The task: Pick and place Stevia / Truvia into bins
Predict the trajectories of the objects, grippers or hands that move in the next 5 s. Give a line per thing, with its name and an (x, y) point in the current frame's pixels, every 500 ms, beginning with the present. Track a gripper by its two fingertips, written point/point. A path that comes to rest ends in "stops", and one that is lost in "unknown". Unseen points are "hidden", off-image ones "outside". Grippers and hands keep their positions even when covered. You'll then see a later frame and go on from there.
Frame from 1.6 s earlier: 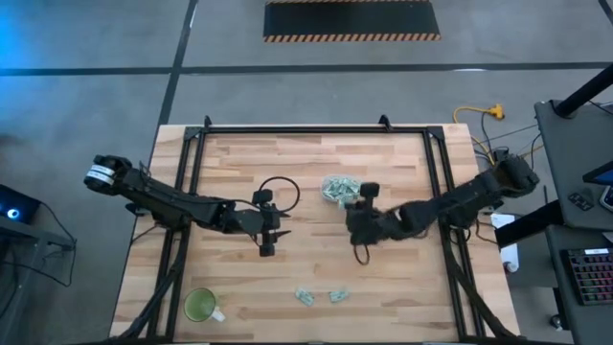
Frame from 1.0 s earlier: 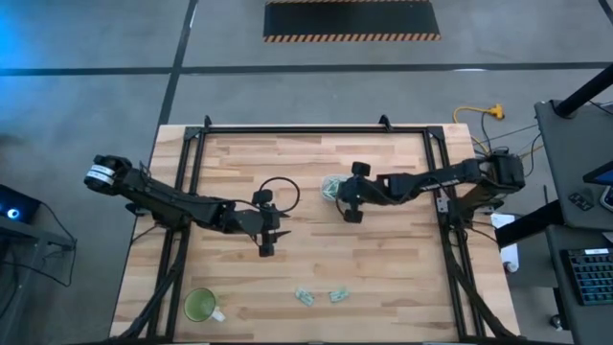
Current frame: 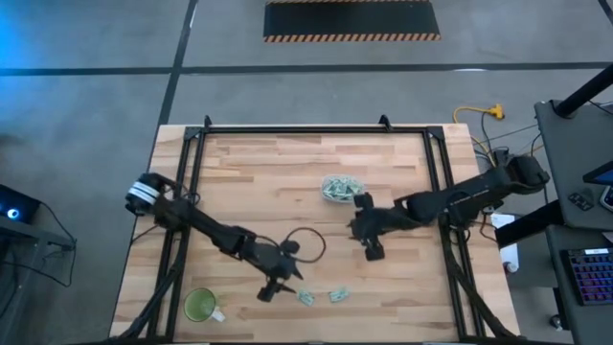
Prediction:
green sweetener packet: (305, 297) (305, 296) (305, 296) (305, 296) (306, 293) (307, 290) (313, 271) (333, 197) (338, 189) stops
robot's left gripper: (302, 279)/(296, 291) (305, 286)/(300, 298) (303, 288)/(302, 291) (303, 288)/(302, 291) (306, 287)/(303, 293) (306, 287)/(303, 294) (312, 270)/(312, 270) (329, 194)/(329, 195) (333, 183)/(334, 188) (320, 173)/(323, 184) (296, 195)/(298, 207)
robot's right gripper: (349, 235)/(348, 226) (355, 258)/(353, 251) (357, 261)/(355, 255) (358, 260)/(357, 256) (358, 260)/(357, 256) (358, 260)/(357, 256) (358, 260)/(357, 256) (359, 259)/(358, 256) (359, 260)/(358, 256) (349, 274)/(348, 271) (343, 290)/(342, 287)

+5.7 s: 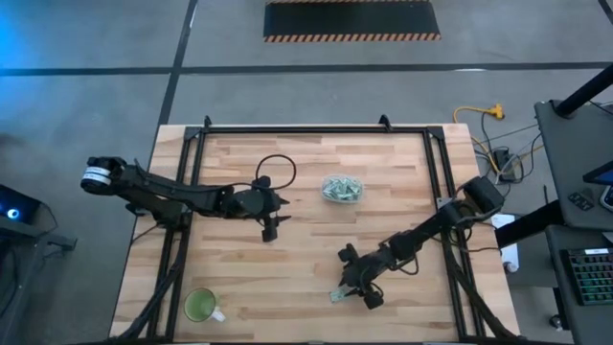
green sweetener packet: (339, 295) (339, 290) (343, 241) (345, 205) (339, 187) stops
robot's left gripper: (289, 203)/(291, 215) (289, 203)/(291, 215) (292, 201)/(294, 213) (295, 198)/(298, 210) (295, 198)/(298, 210) (294, 199)/(296, 211) (294, 199)/(296, 211) (288, 180)/(291, 192) (260, 174)/(264, 187) (247, 176)/(251, 188) (242, 178)/(245, 189)
robot's right gripper: (344, 295)/(339, 287) (343, 290)/(342, 289) (344, 241)/(344, 241) (351, 193)/(351, 193) (344, 187)/(344, 187) (342, 190)/(342, 190) (345, 189)/(346, 182) (351, 199)/(350, 188) (377, 196)/(376, 185) (387, 201)/(386, 191) (387, 209)/(386, 200)

